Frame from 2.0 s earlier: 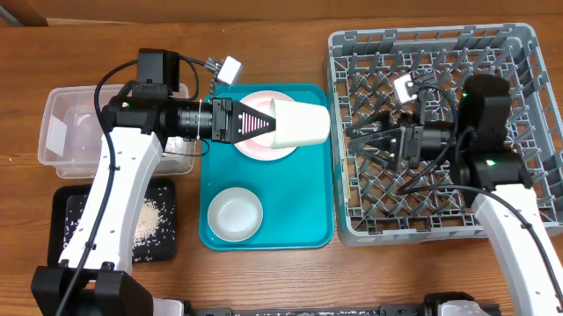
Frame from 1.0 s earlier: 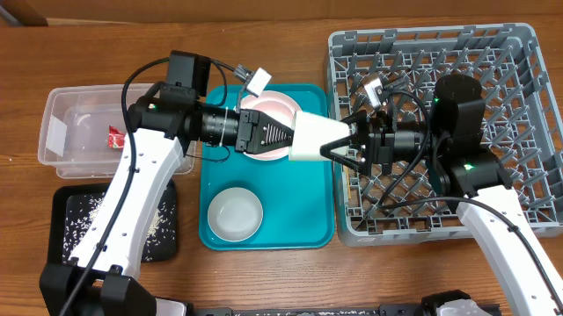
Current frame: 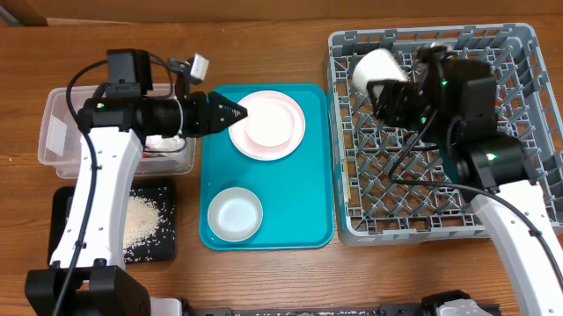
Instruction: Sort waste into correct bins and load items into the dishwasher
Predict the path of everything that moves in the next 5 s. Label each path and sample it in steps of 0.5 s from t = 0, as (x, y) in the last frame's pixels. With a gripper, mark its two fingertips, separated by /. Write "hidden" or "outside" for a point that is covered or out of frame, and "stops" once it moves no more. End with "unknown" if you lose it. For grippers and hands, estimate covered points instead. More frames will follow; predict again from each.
white cup: (378, 74) (371, 71) (364, 67) (359, 66) (356, 71) (351, 81) hidden (351, 81) stops
pink bowl: (269, 121) (269, 121) (269, 121) (269, 121) (269, 121) (269, 121) (269, 121) (269, 121) (269, 121) (269, 121) (296, 111)
robot's left gripper: (235, 116)/(247, 112) (226, 124)/(255, 117) (224, 130)/(254, 121) (224, 130)/(254, 121) (223, 132)/(254, 123) (220, 133)/(252, 124) (194, 105)/(226, 91) (162, 97)/(194, 78) (157, 98)/(190, 79) stops
robot's right gripper: (370, 86)/(398, 89) (370, 81)/(398, 84) (358, 74)/(385, 75) (354, 80)/(380, 80) (350, 81)/(385, 82) (348, 83)/(383, 83) (286, 112)/(318, 104) (238, 144)/(267, 131) (246, 148)/(261, 140) (255, 141)/(256, 140) (261, 118)/(261, 118)

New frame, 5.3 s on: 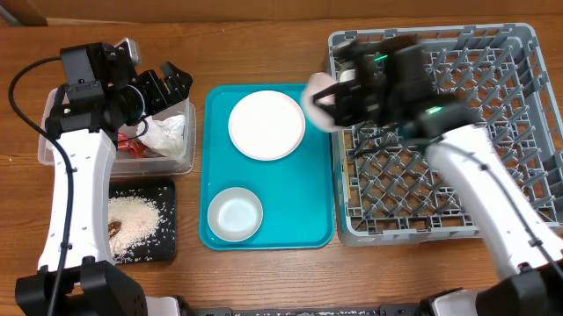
pink bowl: (322, 102) (344, 99) (366, 96) (383, 93) (380, 91) (382, 93) (388, 95) (393, 106) stops
robot's right gripper: (316, 99)/(316, 99) (394, 75)/(394, 75) (388, 89)/(388, 89) (391, 79)/(391, 79) (387, 72)/(387, 72) (387, 77)/(387, 79) (412, 65)/(414, 75) (447, 67)/(447, 78) (383, 83)/(400, 86) (254, 183)/(273, 171) (227, 218)/(243, 203)

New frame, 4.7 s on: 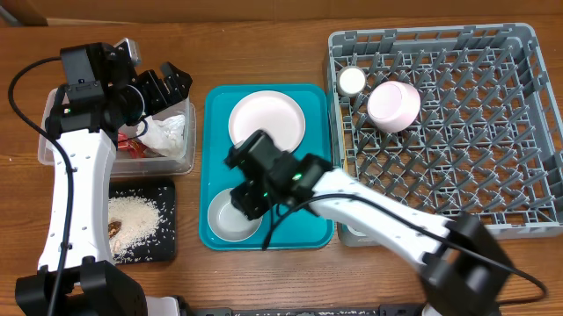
light grey bowl: (235, 214) (235, 214) (235, 214) (237, 211) (245, 203) (262, 186) (313, 136) (378, 144) (388, 151) (386, 150) (390, 157)
robot's right gripper: (235, 205)/(253, 191) (224, 221)/(240, 205) (215, 233)/(230, 216) (219, 236)/(232, 220) (229, 225)/(235, 218) (234, 216)/(234, 215) (311, 149)/(311, 149) (376, 136)/(376, 136) (393, 142)/(393, 142) (392, 140)/(392, 140) (402, 141)/(404, 145)

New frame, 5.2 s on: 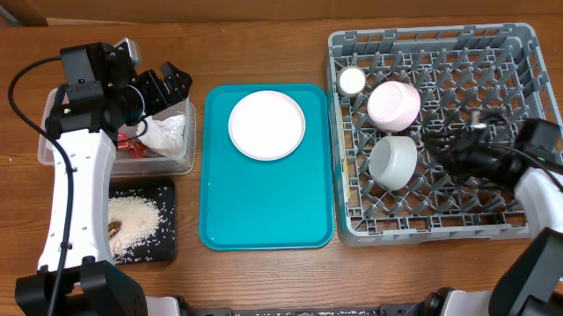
pale pink plate: (267, 125) (267, 125) (267, 125) (267, 125) (267, 125) (272, 130) (285, 144) (287, 148) stops
robot's right gripper: (422, 139)/(425, 145) (457, 114)/(462, 124) (322, 111)/(341, 109) (266, 138)/(295, 125) (256, 156)/(282, 138) (258, 172)/(284, 153) (262, 190)/(290, 180) (252, 169)/(280, 160) (256, 162)/(285, 152) (241, 169)/(266, 155) (249, 166)/(262, 158)

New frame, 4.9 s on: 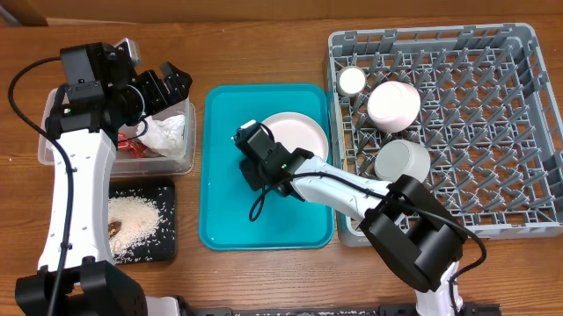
pale pink plate: (289, 147) (289, 147) (289, 145) (300, 126) (329, 103) (349, 117) (349, 132) (346, 124) stops
robot's right gripper: (250, 168)/(264, 159) (254, 167)/(260, 163) (258, 163)/(258, 163) (244, 136)/(244, 136) (325, 93)/(325, 93) (343, 99)/(343, 99) (347, 109)/(350, 111) (365, 101)/(368, 104) (358, 89)/(363, 90) (369, 102)/(410, 108) (392, 106)/(437, 116)

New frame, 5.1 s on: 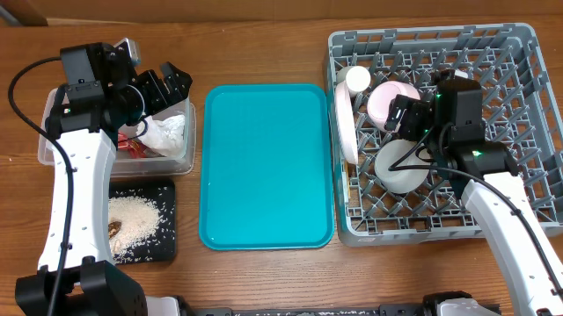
robot's left gripper: (156, 98)/(190, 79) (157, 98)/(190, 79) (157, 98)/(190, 79) (156, 98)/(190, 79) (156, 98)/(190, 79) (156, 98)/(190, 79) (157, 98)/(190, 79) (156, 98)/(190, 79) (157, 98)/(190, 79) (157, 98)/(190, 79) (161, 120)/(194, 101)
robot's right gripper: (393, 106)/(437, 116) (393, 106)/(437, 116) (431, 92)/(485, 103) (502, 192)/outside (460, 178)/(515, 171) (428, 166)/(475, 160) (407, 170)/(451, 169) (400, 176)/(443, 177) stops

